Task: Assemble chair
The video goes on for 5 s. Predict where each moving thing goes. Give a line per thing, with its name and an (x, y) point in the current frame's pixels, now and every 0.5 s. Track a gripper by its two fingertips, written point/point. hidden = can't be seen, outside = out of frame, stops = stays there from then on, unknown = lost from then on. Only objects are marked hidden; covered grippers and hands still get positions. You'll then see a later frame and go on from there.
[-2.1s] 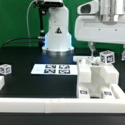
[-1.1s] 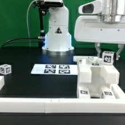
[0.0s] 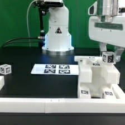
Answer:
white tagged cube nut: (109, 58) (109, 58) (109, 58) (110, 58) stops
gripper: (107, 57)/(114, 60) (101, 57)/(123, 59) (101, 58)/(124, 59) (107, 58)/(117, 59) (110, 58)/(115, 60) (107, 57)/(119, 61) (102, 58)/(124, 60) (101, 59)/(124, 60) (107, 58)/(116, 60) (111, 58)/(114, 60) (106, 58)/(122, 61)

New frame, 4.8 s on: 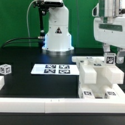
gripper: (109, 58)/(118, 61) (104, 58)/(124, 61) (103, 59)/(122, 60) (107, 59)/(115, 60) (109, 58)/(112, 60) (105, 58)/(118, 62) (105, 59)/(124, 62) (103, 60)/(122, 61) (109, 60)/(116, 62) (112, 60)/(114, 62) (114, 61)/(114, 63)

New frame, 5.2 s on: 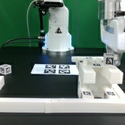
gripper: (111, 60)/(116, 64) (105, 60)/(121, 64) (101, 59)/(123, 62) (107, 60)/(115, 62) (110, 60)/(113, 63) (111, 61)/(112, 63) (108, 58)/(112, 63) (100, 49)/(106, 52) (94, 49)/(102, 51) (72, 47)/(86, 48) (44, 52)/(59, 52)

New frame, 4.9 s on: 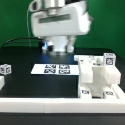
white tagged cube nut: (5, 69) (5, 69) (5, 69) (5, 69) (5, 69) (5, 69) (5, 69) (5, 69) (16, 68) (24, 68) (32, 67)
gripper: (54, 51)/(70, 51) (35, 53)/(49, 55) (15, 54)/(27, 56) (12, 54)/(24, 56) (1, 57)/(12, 59) outside/(9, 64) (1, 65)/(11, 70) (3, 66)/(11, 70) (16, 66)/(21, 68) (21, 66)/(27, 68) (29, 65)/(37, 66)

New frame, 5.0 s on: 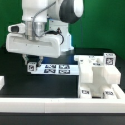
white tagged cube nut: (32, 67) (32, 69) (30, 69) (31, 69) (30, 68) (35, 68) (38, 72) (39, 74) stops
gripper: (29, 65)/(37, 66) (27, 67)/(35, 68) (26, 67)/(34, 68) (30, 67)/(35, 69) (32, 67)/(32, 68) (39, 67)/(38, 69) (41, 70)/(40, 71) (42, 69)/(40, 72) (35, 65)/(42, 68) (34, 63)/(47, 66) (28, 68)/(46, 68)

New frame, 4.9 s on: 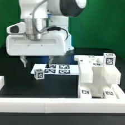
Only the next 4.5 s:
white tagged cube nut: (39, 74) (39, 74) (39, 74) (39, 74) (39, 74) (39, 74) (39, 74) (42, 66) (42, 62) (37, 69)
gripper: (28, 67)/(46, 68) (33, 69)/(51, 68) (35, 71)/(53, 70) (31, 69)/(49, 70) (31, 72)/(48, 74) (32, 73)/(48, 74) (35, 73)/(44, 74) (37, 64)/(48, 65) (38, 59)/(49, 59) (32, 70)/(42, 71)

